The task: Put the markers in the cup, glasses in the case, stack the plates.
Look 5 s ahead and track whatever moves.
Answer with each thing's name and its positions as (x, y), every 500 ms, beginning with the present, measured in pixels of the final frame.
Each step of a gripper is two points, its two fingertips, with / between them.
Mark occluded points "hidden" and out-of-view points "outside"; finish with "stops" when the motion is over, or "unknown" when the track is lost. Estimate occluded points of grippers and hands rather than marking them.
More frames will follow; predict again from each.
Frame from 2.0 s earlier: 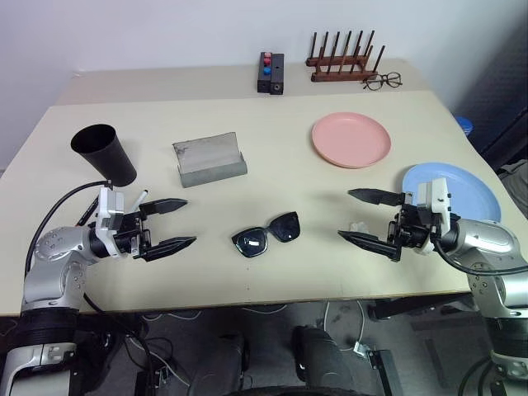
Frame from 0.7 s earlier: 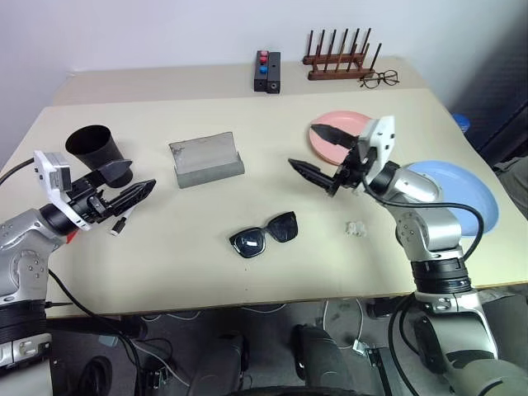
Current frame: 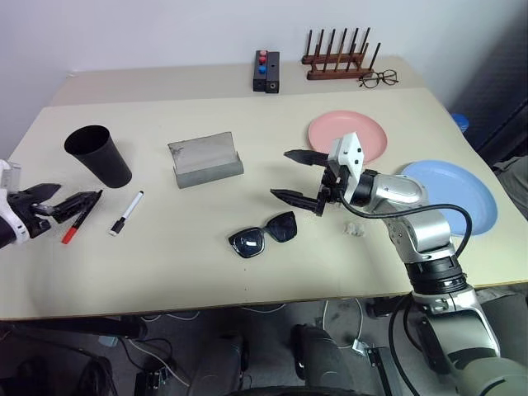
black marker with red cap: (83, 215) (83, 215) (79, 224) (71, 239) (65, 251) (73, 249) (73, 249) (73, 249) (80, 252) (72, 227) (111, 120)
left gripper: (61, 186)/(97, 193) (67, 203)/(88, 200) (67, 218)/(82, 213) (67, 239)/(76, 235) (66, 255)/(71, 252) (76, 252)/(80, 249) (89, 239)/(95, 238) (93, 241)/(98, 240) (92, 238)/(96, 238) (79, 213)/(83, 212) (105, 106)/(111, 108)
right gripper: (283, 153)/(270, 191) (273, 169)/(266, 215) (274, 170)/(266, 218) (275, 168)/(267, 216) (274, 169)/(267, 218) (272, 181)/(270, 236) (273, 182)/(271, 236) (275, 182)/(272, 235) (276, 181)/(271, 234) (276, 185)/(274, 238) (274, 178)/(269, 231)

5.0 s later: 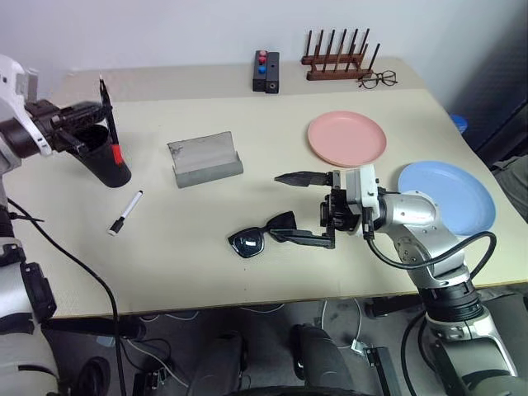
black marker with red cap: (111, 120) (69, 87) (67, 93) (68, 103) (82, 140) hidden hidden hidden hidden hidden hidden
white marker with black cap: (127, 213) (127, 213) (127, 213) (127, 213) (127, 213) (127, 213) (127, 213) (127, 213) (127, 213) (129, 215) (111, 242)
left gripper: (105, 106)/(111, 108) (61, 73)/(68, 74) (60, 79)/(66, 80) (63, 90)/(68, 92) (54, 98)/(88, 103) (68, 108)/(105, 118) (100, 141)/(131, 151) (120, 185)/(150, 191) (128, 203)/(151, 200) (132, 210)/(137, 210) (114, 237)/(119, 236)
right gripper: (274, 178)/(269, 231) (282, 155)/(270, 203) (290, 145)/(275, 189) (295, 136)/(278, 177) (295, 136)/(277, 175) (293, 139)/(278, 180) (293, 140)/(279, 181) (292, 140)/(278, 181) (294, 144)/(279, 185) (295, 144)/(280, 184) (288, 186)/(284, 232)

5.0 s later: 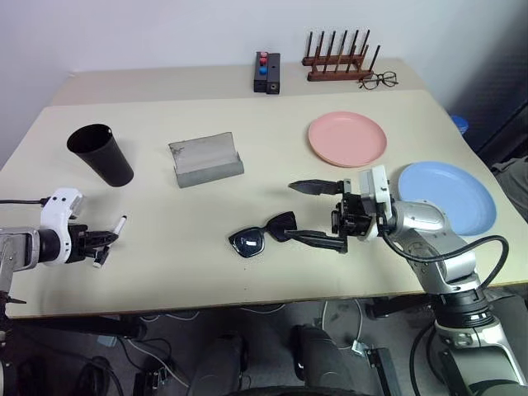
white marker with black cap: (111, 242) (104, 246) (104, 246) (104, 246) (113, 233) (108, 189) (82, 142) (57, 94) hidden hidden hidden
left gripper: (114, 237)/(119, 236) (111, 240)/(116, 239) (116, 220)/(125, 221) (117, 228)/(123, 228) (123, 216)/(127, 217) (111, 171)/(116, 172) (79, 123)/(84, 124) (46, 74)/(53, 76) (46, 77)/(67, 81) (44, 80)/(83, 86) (134, 114)/(164, 129)
right gripper: (288, 186)/(284, 232) (285, 198)/(286, 247) (280, 196)/(280, 245) (281, 195)/(279, 243) (281, 195)/(280, 243) (283, 184)/(278, 230) (287, 167)/(277, 210) (290, 150)/(276, 191) (291, 149)/(277, 190) (292, 150)/(278, 190) (314, 140)/(295, 177)

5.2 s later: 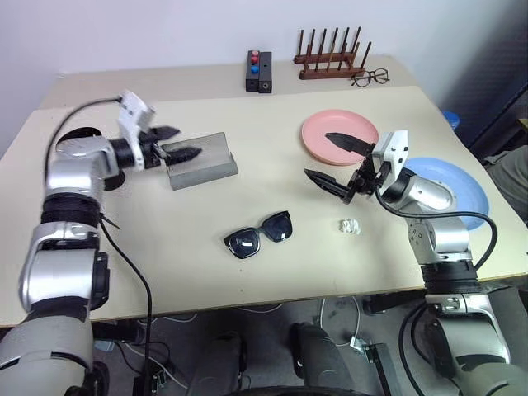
gray glasses case: (200, 161) (198, 159) (196, 165) (198, 183) (200, 200) (200, 205) (200, 205) (205, 203) stops
left gripper: (180, 130)/(202, 150) (203, 161)/(215, 169) (213, 178)/(216, 181) (210, 194)/(211, 201) (206, 211)/(205, 221) (203, 188)/(200, 214) (189, 163)/(189, 196) (159, 175)/(167, 210) (160, 176)/(171, 211) stops
right gripper: (325, 134)/(304, 170) (326, 138)/(305, 174) (327, 142)/(306, 177) (326, 141)/(305, 177) (325, 141)/(304, 177) (315, 153)/(299, 192) (292, 175)/(285, 219) (263, 197)/(263, 238) (257, 207)/(264, 240) (256, 215)/(266, 239) (259, 216)/(267, 232)

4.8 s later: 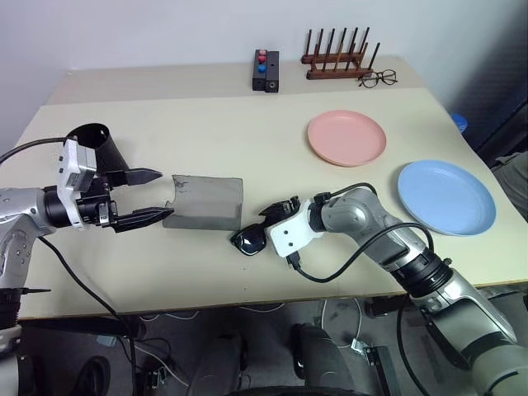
gray glasses case: (205, 203) (205, 203) (205, 203) (204, 203) (204, 204) (206, 205) (215, 213) stops
black sunglasses: (263, 229) (262, 225) (247, 202) (230, 183) (224, 185) (221, 187) (225, 201) (218, 201) (217, 205) stops
left gripper: (163, 174)/(175, 210) (158, 177)/(171, 212) (149, 170)/(164, 202) (138, 165)/(155, 196) (130, 163)/(149, 194) (125, 161)/(144, 191) (125, 159)/(144, 191) (126, 160)/(145, 191) (127, 159)/(146, 190) (129, 158)/(148, 190) (148, 141)/(167, 167)
right gripper: (258, 215)/(267, 235) (261, 219)/(266, 229) (251, 194)/(253, 202) (236, 178)/(237, 186) (226, 180)/(228, 189) (222, 183)/(224, 191) (225, 196)/(228, 205) (218, 196)/(220, 205) (217, 194)/(216, 205) (217, 193)/(211, 206) (271, 140)/(251, 170)

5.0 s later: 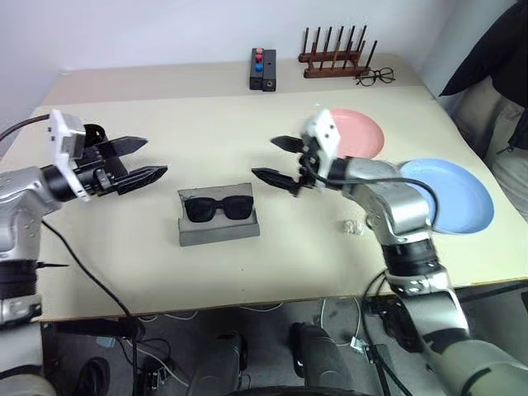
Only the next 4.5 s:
gray glasses case: (216, 217) (216, 217) (216, 217) (219, 224) (219, 224) (222, 226) (224, 233) (227, 236) stops
black sunglasses: (216, 209) (216, 209) (216, 209) (219, 217) (219, 217) (222, 221) (222, 226) hidden hidden hidden
left gripper: (148, 141)/(167, 167) (203, 149)/(206, 151) (214, 181)/(218, 183) (212, 183)/(217, 185) (207, 167)/(211, 169) (206, 197)/(210, 200) (209, 209)/(213, 211) (213, 211)/(218, 217) (229, 162)/(234, 181) (247, 161)/(249, 187)
right gripper: (271, 140)/(251, 170) (313, 156)/(298, 194) (311, 162)/(297, 201) (309, 160)/(295, 200) (308, 162)/(293, 201) (306, 161)/(290, 200) (305, 160)/(290, 200) (313, 159)/(297, 196) (353, 164)/(332, 192) (415, 202)/(395, 217)

